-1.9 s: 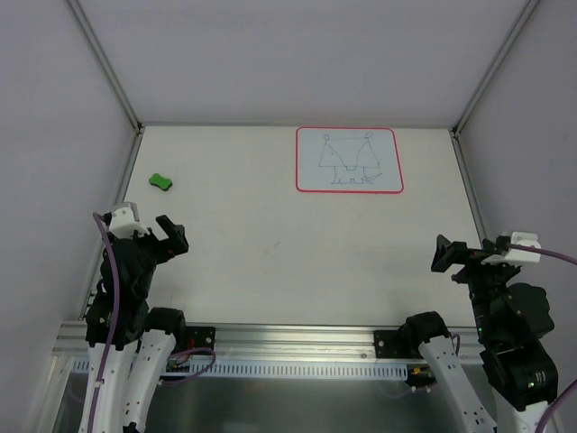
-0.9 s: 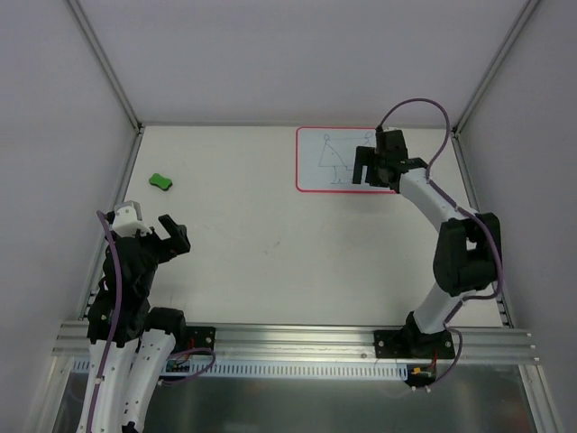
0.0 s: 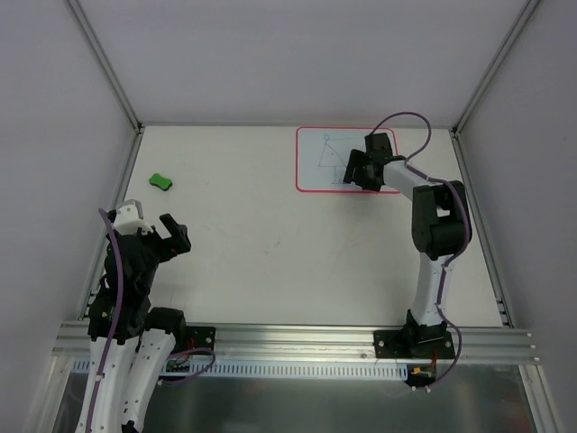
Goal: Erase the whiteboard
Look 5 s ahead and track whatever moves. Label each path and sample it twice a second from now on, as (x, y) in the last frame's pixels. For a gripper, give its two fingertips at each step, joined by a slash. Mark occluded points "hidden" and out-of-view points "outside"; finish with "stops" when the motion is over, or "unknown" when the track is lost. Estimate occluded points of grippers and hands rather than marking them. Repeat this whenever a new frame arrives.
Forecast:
red-framed whiteboard: (349, 160) (349, 180) (333, 235) (332, 244) (331, 244) (330, 244) (323, 248) (318, 251) (313, 255) stops
robot's left gripper: (149, 235)/(183, 225) (149, 235)/(183, 225) (149, 234)/(183, 225) (149, 235)/(183, 225) (151, 235)/(185, 226) (156, 236)/(189, 226) (166, 234)/(198, 223) (163, 208)/(190, 189) (150, 190)/(169, 168) (154, 188)/(168, 170) (153, 189)/(164, 174)
robot's right gripper: (344, 182)/(362, 187) (332, 208)/(348, 212) (289, 265)/(305, 262) (324, 218)/(348, 215) (355, 206)/(374, 208) (352, 212)/(368, 214) (351, 215)/(357, 216) (346, 219)/(353, 219) (343, 227)/(350, 227) (340, 228)/(347, 228) (339, 231)/(346, 231)

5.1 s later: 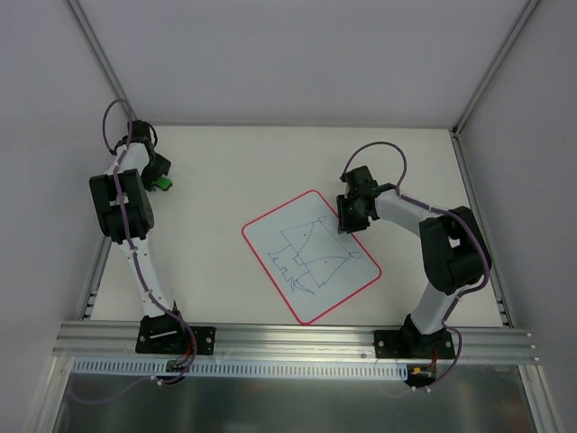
green eraser: (160, 182) (160, 182) (160, 182) (164, 184) (236, 195) (272, 233) (272, 234) (273, 235) (280, 238) (285, 242) (288, 244)
robot's left gripper: (154, 188)/(164, 174) (154, 187)/(164, 174) (156, 185)/(163, 177) (163, 186)/(168, 180) (249, 198)/(257, 198) (271, 232)/(279, 235) (270, 229)/(281, 232) (270, 229)/(281, 232) (277, 232)/(284, 235) (286, 239)/(293, 242) (287, 238)/(294, 241)
robot's right gripper: (339, 231)/(346, 231) (339, 231)/(346, 231) (339, 232)/(346, 231) (338, 232)/(345, 231) (339, 232)/(346, 232) (339, 232)/(345, 232) (339, 232)/(345, 232) (339, 232)/(345, 232) (341, 232)/(345, 232) (343, 232)/(346, 231) (353, 229)/(358, 229)

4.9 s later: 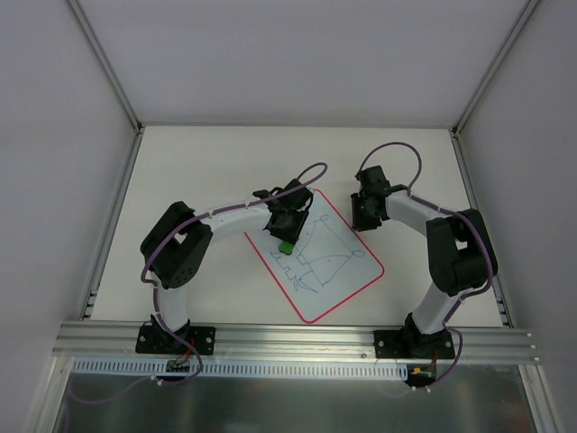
red-framed whiteboard: (315, 254) (314, 254) (309, 253) (306, 252) stops
green eraser: (288, 244) (286, 242) (281, 234) (280, 231) (271, 232) (284, 245) (284, 254) (266, 245) (288, 270) (278, 268) (291, 279)
robot's left gripper: (287, 238)/(294, 241) (287, 238)/(294, 241) (275, 224)/(282, 226) (292, 234)/(299, 237) (281, 236)/(288, 237) (277, 238)/(285, 239) (289, 257)/(297, 259) (256, 240)/(264, 240) (290, 274)/(298, 276) (266, 262)/(273, 262) (295, 283)/(303, 286)
robot's right gripper: (353, 229)/(357, 229) (351, 230)/(355, 230) (348, 231)/(348, 231) (347, 230)/(347, 230) (346, 229)/(346, 229) stops

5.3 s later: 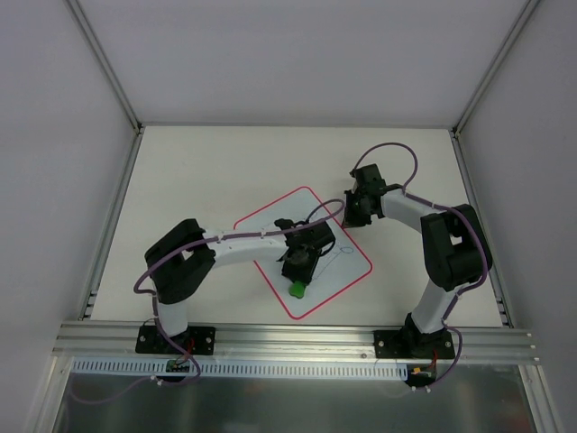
green eraser: (299, 285) (286, 262) (303, 278) (288, 257) (284, 225) (285, 221) (277, 227) (318, 261) (313, 263) stops
robot's left gripper: (296, 280)/(303, 283) (273, 252)/(280, 254) (309, 283)/(316, 287) (287, 253)/(294, 255) (276, 216)/(283, 217) (308, 229)/(315, 231) (275, 226)/(282, 227) (323, 261)/(330, 265) (298, 252)/(322, 261) (252, 243)/(281, 245) (228, 263)/(258, 257)
robot's right gripper: (343, 226)/(343, 226) (343, 225)/(343, 225) (343, 225)/(343, 225) (343, 225)/(343, 225) (343, 225)/(343, 225) (343, 225)/(343, 225) (343, 225)/(343, 225) (343, 226)/(343, 226) (350, 228)/(357, 228) (333, 231)/(353, 231) (306, 255)/(328, 254)

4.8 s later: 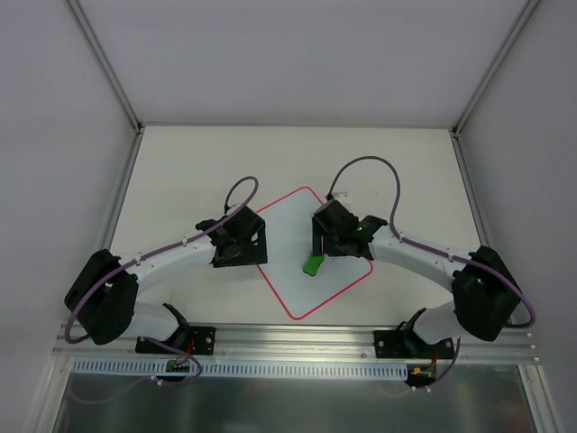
red-framed whiteboard: (303, 252) (303, 252) (303, 252) (305, 252) (316, 245) (320, 243) stops
green eraser: (313, 263) (313, 263) (313, 263) (314, 264) (338, 251) (355, 241) (334, 258) (338, 254) (358, 234) (331, 207) (335, 211)
robot's left gripper: (230, 261)/(261, 259) (236, 261)/(265, 253) (244, 255)/(269, 247) (252, 251)/(263, 248) (262, 246)/(263, 246) (267, 245)/(268, 245) stops
robot's right gripper: (316, 249)/(340, 249) (305, 254)/(324, 255) (309, 258)/(324, 260) (312, 259)/(322, 260) (338, 246)/(346, 248) (353, 237)/(361, 240) (319, 262)/(327, 263) (357, 243)/(365, 246) (356, 230)/(364, 233) (324, 199)/(330, 201) (332, 204)/(339, 207)

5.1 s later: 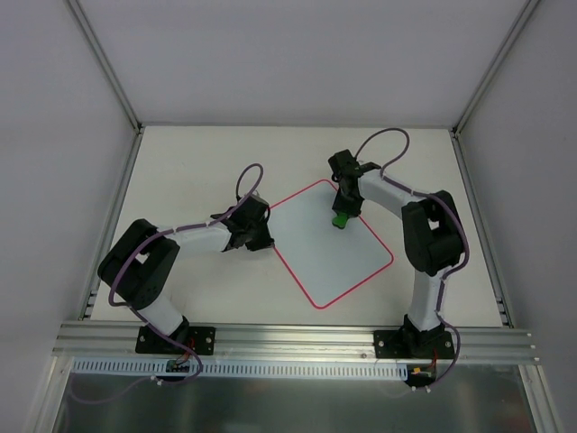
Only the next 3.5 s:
green eraser: (342, 217) (328, 230) (324, 236) (386, 234) (426, 232) stops
robot's left gripper: (271, 245)/(272, 245) (271, 245)/(272, 245) (271, 246)/(272, 245) (271, 246)/(272, 245) (270, 246)/(272, 245) (254, 254)/(272, 249) (214, 212)/(247, 209) (128, 218)/(166, 215)
robot's right gripper: (342, 214)/(349, 216) (327, 226)/(334, 227) (323, 233)/(331, 234) (404, 230)/(410, 234) (428, 228)/(433, 233) (431, 204)/(455, 227) (456, 190)/(492, 208) (442, 223)/(486, 227)

